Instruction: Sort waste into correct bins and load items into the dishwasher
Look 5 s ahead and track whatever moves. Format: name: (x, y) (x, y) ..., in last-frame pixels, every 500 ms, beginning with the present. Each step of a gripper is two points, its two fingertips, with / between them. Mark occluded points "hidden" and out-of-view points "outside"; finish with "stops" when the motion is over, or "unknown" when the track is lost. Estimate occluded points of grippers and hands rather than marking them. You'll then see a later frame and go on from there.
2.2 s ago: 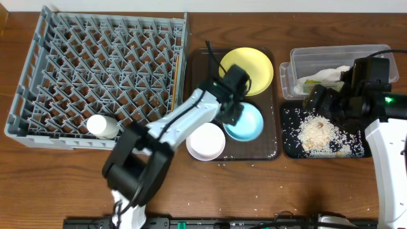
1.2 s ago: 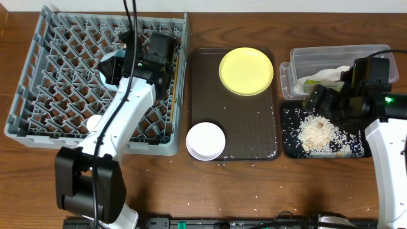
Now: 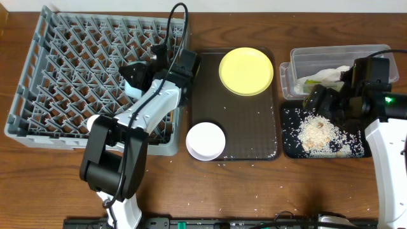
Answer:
pale pink bowl: (205, 141) (205, 141) (205, 141) (220, 137) (230, 134) (232, 135) (220, 114) (169, 91) (99, 75) (77, 71) (88, 74)
robot's left gripper: (122, 70)/(130, 74) (154, 75)/(166, 80) (200, 117)/(201, 117) (233, 138)/(234, 138) (227, 118)/(245, 126) (214, 130)/(221, 133) (214, 120)/(215, 120) (114, 63)/(116, 63) (52, 60)/(54, 60) (69, 68)/(70, 68) (75, 68)/(76, 69)

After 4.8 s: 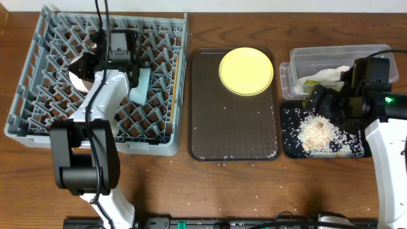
light blue bowl: (141, 86) (141, 86) hidden (141, 86) (149, 88) (155, 90) stops
pale pink bowl: (83, 73) (96, 75) (109, 80) hidden hidden hidden hidden (116, 82) stops
robot's left gripper: (71, 69)/(72, 69) (86, 65)/(89, 67) (108, 56)/(123, 63) (120, 74)/(122, 74) (135, 80)/(136, 80) (164, 85)/(165, 85) (116, 71)/(117, 71) (109, 76)/(110, 76) (119, 81)/(120, 80) (109, 61)/(113, 61) (114, 56)/(115, 56)

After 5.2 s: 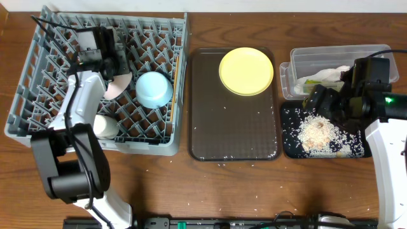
pale pink bowl: (116, 82) (118, 88) (118, 87) (118, 87) (119, 88) (121, 89) (120, 88) (118, 87) hidden hidden (117, 87)
robot's left gripper: (119, 60)/(120, 60) (120, 68)/(121, 68) (115, 75)/(116, 75) (125, 81)/(126, 81) (115, 75)/(117, 75) (119, 84)/(120, 84) (139, 76)/(140, 76) (162, 88)/(163, 88) (159, 81)/(165, 82) (129, 83)/(156, 86) (119, 102)/(152, 105)
robot's right gripper: (306, 102)/(335, 118) (306, 102)/(335, 118) (306, 102)/(335, 118) (306, 102)/(335, 118) (306, 102)/(335, 118) (306, 102)/(335, 118) (306, 102)/(335, 118) (306, 102)/(335, 118) (306, 102)/(335, 118) (306, 92)/(335, 108) (266, 91)/(284, 100)

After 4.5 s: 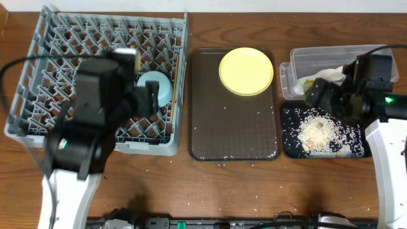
yellow plate: (246, 71) (246, 71) (243, 76) (237, 83) (234, 81) (221, 90) (192, 94) (128, 67) hidden hidden hidden
robot's left gripper: (129, 83)/(156, 86) (119, 102)/(152, 105) (123, 103)/(155, 106) (123, 103)/(157, 105) (150, 94)/(181, 100) (185, 92)/(202, 96) (179, 89)/(182, 89) (86, 63)/(90, 63) (67, 60)/(71, 61) (75, 64)/(82, 67) (68, 60)/(97, 71)
robot's right gripper: (306, 92)/(335, 108) (266, 91)/(284, 100) (245, 83)/(259, 96) (252, 97)/(252, 97) (262, 79)/(262, 79) (245, 83)/(245, 83) (230, 91)/(242, 84) (240, 88)/(268, 82) (244, 85)/(273, 82) stops

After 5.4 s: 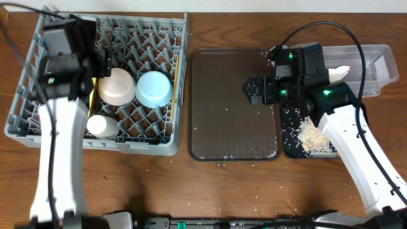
robot's left gripper: (68, 50)/(103, 54) (77, 84)/(117, 85) (74, 115)/(118, 117) (92, 102)/(132, 107) (113, 125)/(146, 128) (120, 127)/(150, 129) stops
robot's right gripper: (244, 87)/(273, 83) (245, 87)/(273, 83) (245, 87)/(273, 83) (245, 87)/(274, 83) (245, 87)/(274, 83) (245, 87)/(274, 83) (245, 87)/(274, 83) (245, 87)/(274, 83) (258, 74)/(292, 69) (290, 103)/(328, 100) (293, 130)/(327, 128)

